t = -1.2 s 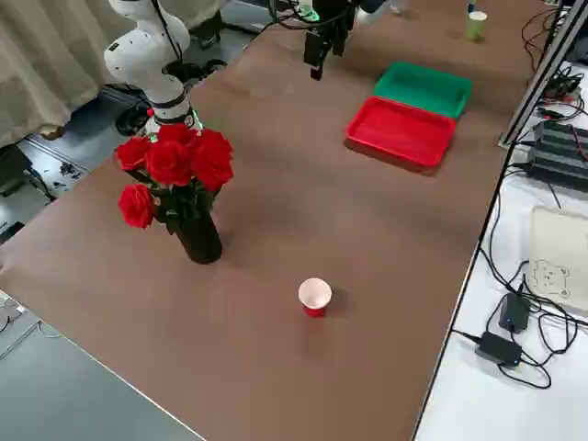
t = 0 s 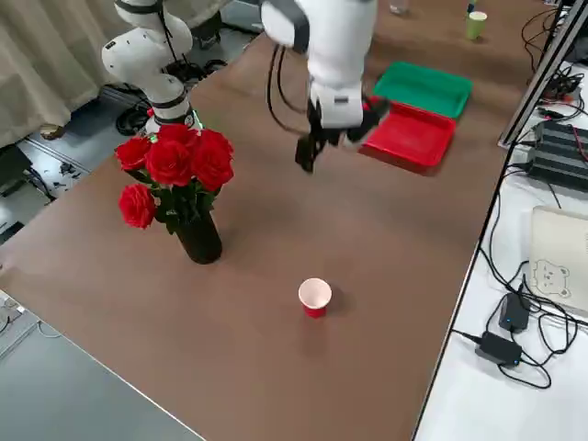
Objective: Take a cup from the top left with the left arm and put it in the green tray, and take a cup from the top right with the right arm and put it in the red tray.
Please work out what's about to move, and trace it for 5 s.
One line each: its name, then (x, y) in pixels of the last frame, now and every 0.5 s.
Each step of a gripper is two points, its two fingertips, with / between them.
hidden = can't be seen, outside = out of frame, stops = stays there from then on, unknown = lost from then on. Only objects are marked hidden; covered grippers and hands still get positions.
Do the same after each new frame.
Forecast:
red paper cup: (315, 298) (315, 298) (315, 298) (315, 298) (317, 297) (322, 297) (344, 242) (367, 187) (385, 141) (401, 100) (399, 108)
robot's left gripper: outside (482, 10)/(484, 1) (475, 17)/(477, 7) (473, 22)/(475, 14) (472, 24)/(473, 23) (477, 14)/(477, 14) (464, 11)/(464, 10) (430, 40)/(430, 40) (425, 73)/(425, 73) (427, 76)/(426, 74) (445, 65)/(437, 57)
robot's right gripper: (309, 169)/(332, 145) (312, 235)/(331, 209) (309, 275)/(327, 248) (321, 285)/(336, 258) (324, 290)/(338, 265) (329, 281)/(330, 279) (330, 274)/(331, 273) (375, 181)/(376, 181) (396, 128)/(397, 128) (411, 93)/(412, 92) (407, 95)/(408, 94)

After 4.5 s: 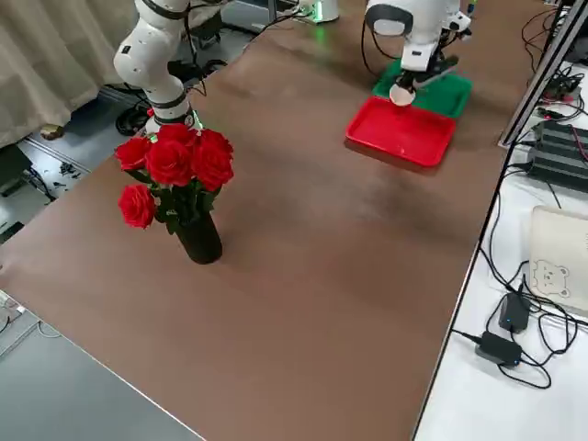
red paper cup: (401, 100) (399, 108) (397, 116) (397, 121) stops
robot's left gripper: (427, 76)/(426, 74) (445, 65)/(437, 57) (469, 19)/(460, 9) outside outside outside stops
robot's right gripper: (411, 93)/(412, 92) (407, 95)/(408, 94) (406, 108)/(407, 108) (406, 114)/(407, 113) (401, 117)/(411, 111) (397, 111)/(418, 98) (405, 95)/(429, 83) (392, 97)/(421, 82) (357, 108)/(383, 88) (326, 100)/(348, 78) (310, 99)/(331, 78)

